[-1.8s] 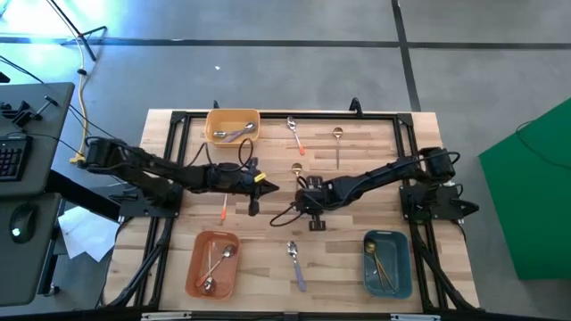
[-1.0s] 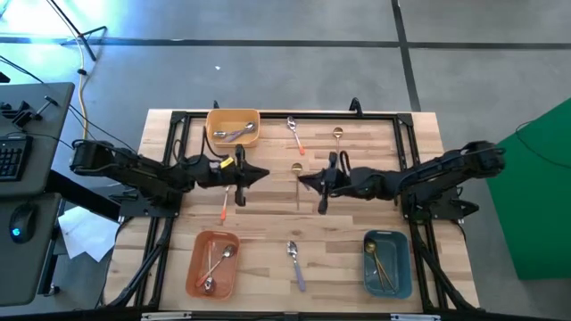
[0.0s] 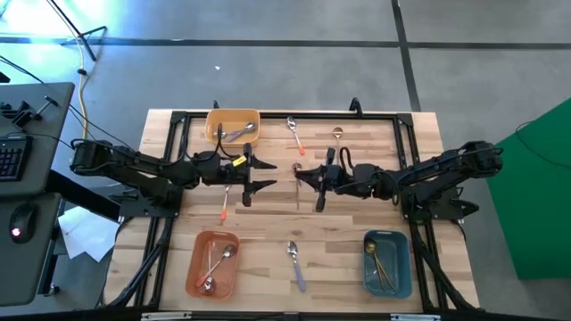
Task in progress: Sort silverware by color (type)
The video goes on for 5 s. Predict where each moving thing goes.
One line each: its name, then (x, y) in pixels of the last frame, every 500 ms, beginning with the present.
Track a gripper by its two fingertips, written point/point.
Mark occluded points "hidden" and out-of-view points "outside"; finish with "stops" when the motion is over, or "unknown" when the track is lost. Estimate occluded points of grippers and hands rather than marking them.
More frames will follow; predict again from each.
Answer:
purple-handled spoon: (297, 176) (296, 178) (295, 180) (296, 180) (296, 180) (260, 153) (242, 125) (243, 129) (241, 133) stops
robot's left gripper: (277, 168)/(278, 181) (281, 173)/(280, 186) (301, 179)/(300, 192) (304, 185)/(304, 187) (304, 184)/(303, 186) (261, 160)/(261, 162) (234, 127)/(235, 129) (233, 132)/(234, 134) (231, 133)/(232, 137) (227, 128)/(228, 134) (231, 134)/(231, 135)
robot's right gripper: (295, 174)/(295, 174) (295, 175)/(295, 175) (295, 180)/(295, 180) (295, 181)/(295, 181) (294, 184)/(295, 178) (296, 182)/(297, 174) (297, 180)/(297, 175) (297, 180)/(297, 177) (297, 181)/(297, 177) (297, 181)/(297, 178) (300, 166)/(302, 163)

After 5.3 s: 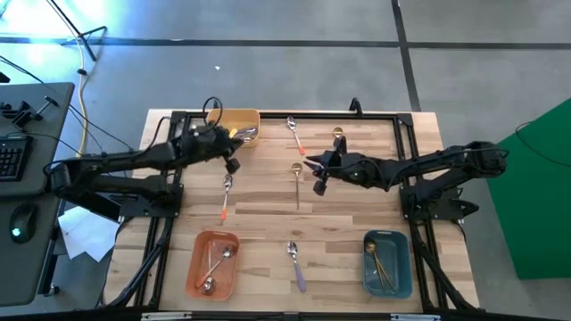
gold spoon: (297, 185) (297, 185) (297, 185) (297, 185) (297, 185) (297, 185) (300, 185) (312, 185) (339, 207) (368, 243) (377, 255)
robot's left gripper: (243, 141)/(243, 141) (256, 155)/(257, 156) (263, 161)/(263, 161) (265, 167)/(265, 167) (265, 168)/(265, 168) (266, 177)/(266, 177) stops
robot's right gripper: (304, 161)/(306, 158) (308, 166)/(310, 162) (306, 169)/(311, 160) (307, 163)/(311, 155) (308, 178)/(313, 172) (298, 179)/(306, 174) (295, 177)/(300, 175) (297, 176)/(297, 175) (332, 193)/(332, 193) (379, 245)/(379, 245) (382, 251)/(382, 251)

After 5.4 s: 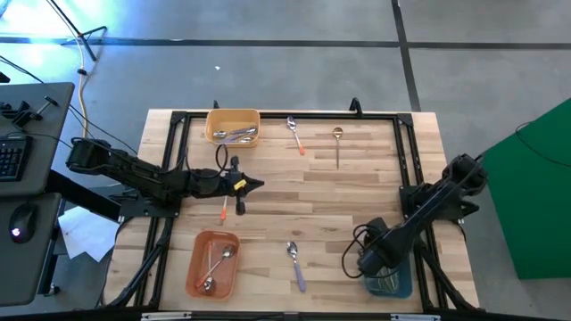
orange-handled spoon: (226, 196) (226, 196) hidden hidden (228, 196) (226, 198) (226, 206) (227, 218) (224, 236) (222, 254) (219, 268)
robot's left gripper: (265, 183)/(265, 183) (255, 194)/(255, 194) (233, 195)/(233, 196) (222, 191)/(228, 197) (224, 187)/(229, 192) (228, 194)/(228, 194) (238, 196)/(238, 196) (227, 222)/(227, 222) (220, 246)/(220, 246) (226, 256)/(226, 256) (216, 247)/(220, 252)
robot's right gripper: (385, 247)/(390, 245) (346, 221)/(347, 221) (296, 183)/(296, 183) (301, 149)/(301, 149) (300, 154)/(300, 154) stops

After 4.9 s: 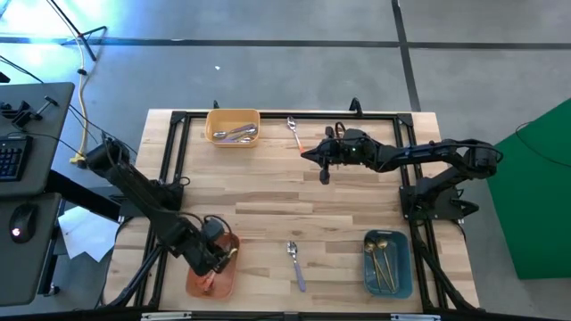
gold spoon: (337, 146) (337, 146) (337, 146) (337, 146) (337, 146) (344, 157) (355, 176) (369, 215) (378, 255) (378, 264) (378, 265)
robot's left gripper: (216, 252)/(220, 255) (234, 222)/(235, 223) (266, 204)/(266, 204) (263, 183)/(263, 183) stops
robot's right gripper: (301, 155)/(301, 155) (316, 147)/(316, 147) (338, 146)/(338, 146) (339, 151)/(339, 151) (336, 147)/(343, 145) (338, 149)/(339, 148) (343, 163)/(343, 163) (365, 222)/(365, 222) (395, 261)/(396, 260) (391, 252)/(393, 252) (389, 250)/(391, 250)

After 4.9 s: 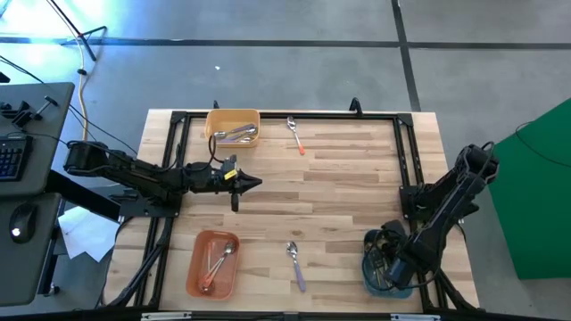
purple-handled spoon: (296, 266) (296, 266) (296, 266) (296, 266) (296, 266) (296, 266) (296, 266) (292, 252) (285, 230) (254, 169) (235, 131)
robot's left gripper: (263, 182)/(263, 182) (264, 192)/(264, 192) (282, 214)/(282, 214) (290, 231)/(289, 232) (283, 251)/(277, 259) (300, 254)/(293, 261) (298, 257)/(292, 262) (293, 259)/(292, 259) (281, 224)/(281, 224) (255, 173)/(255, 173) (230, 132)/(230, 132)
robot's right gripper: (389, 251)/(391, 250) (383, 239)/(384, 238) (352, 211)/(352, 211) (331, 186)/(331, 186) (326, 172)/(326, 172) stops

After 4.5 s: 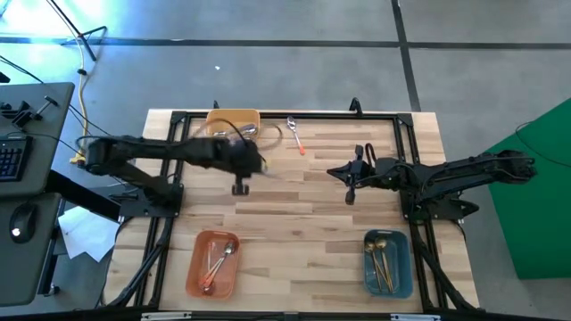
purple-handled spoon: (254, 169) (235, 131) stops
robot's left gripper: (255, 173)/(255, 173) (230, 132)/(230, 132) (230, 129)/(230, 129) (227, 129)/(228, 129) (224, 128)/(226, 131) (234, 133)/(235, 133) (247, 153)/(247, 154) (246, 160)/(247, 160) (246, 160)/(247, 160) (246, 160)/(247, 160) (247, 165)/(247, 166)
robot's right gripper: (327, 171)/(327, 171) (327, 171)/(327, 171) (328, 167)/(328, 167) (328, 167)/(328, 167) (330, 162)/(330, 162) (333, 146)/(333, 146) (325, 143)/(325, 143) (302, 132)/(308, 127) (293, 134)/(299, 129) (300, 135)/(302, 133) (299, 131)/(299, 130)

